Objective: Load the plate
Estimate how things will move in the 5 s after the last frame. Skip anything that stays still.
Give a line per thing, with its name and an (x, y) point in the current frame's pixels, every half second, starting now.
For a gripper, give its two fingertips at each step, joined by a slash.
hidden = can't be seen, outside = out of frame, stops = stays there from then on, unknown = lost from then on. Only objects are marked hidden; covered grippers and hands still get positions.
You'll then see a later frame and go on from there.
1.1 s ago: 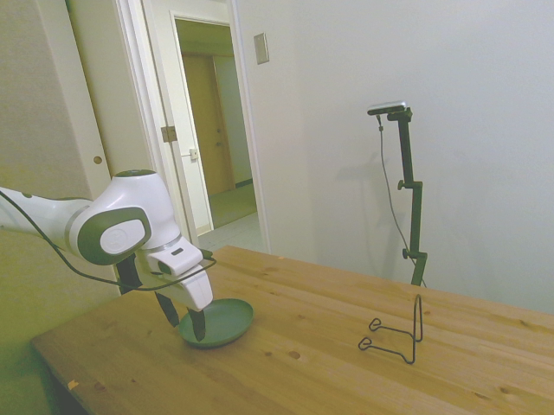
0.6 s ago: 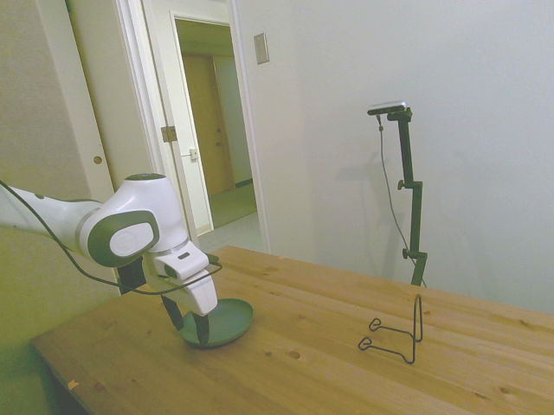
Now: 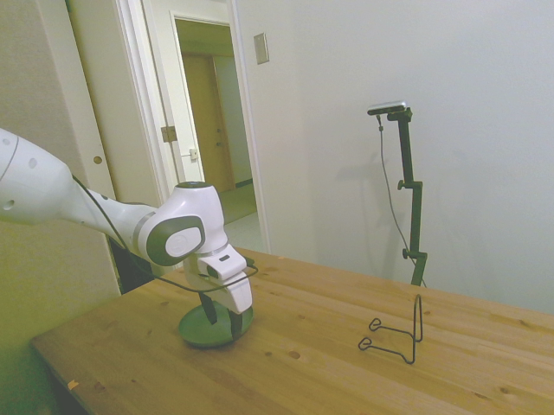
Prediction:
green plate: (216, 322) (216, 322) (216, 322) (216, 322) (216, 322) (216, 322) (214, 320) (221, 316) (240, 307) (264, 297) (289, 288)
gripper: (234, 334)/(213, 320) (245, 334)/(225, 319) (250, 338)/(230, 320) (241, 335)/(222, 316) (242, 337)/(225, 320) (241, 337)/(231, 326) (239, 331)/(236, 329) (239, 324)/(239, 324) (261, 307)/(261, 307) (300, 284)/(300, 284) (324, 286)/(324, 286)

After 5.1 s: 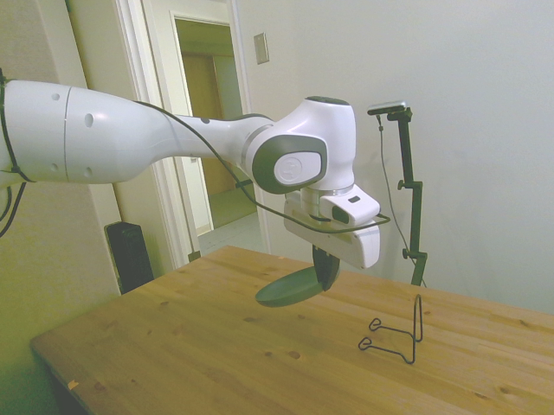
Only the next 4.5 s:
green plate: (294, 286) (307, 292) (322, 285) (343, 279) (378, 277) (381, 286) (384, 295) (387, 304) (390, 309) (392, 311)
gripper: (325, 286)/(325, 286) (343, 291)/(343, 291) (346, 264)/(346, 264) (367, 249)/(367, 249) (402, 240)/(402, 240) (419, 246)/(419, 246) (410, 249)/(410, 249) (399, 262)/(399, 262) (403, 269)/(403, 269) (403, 268)/(403, 269)

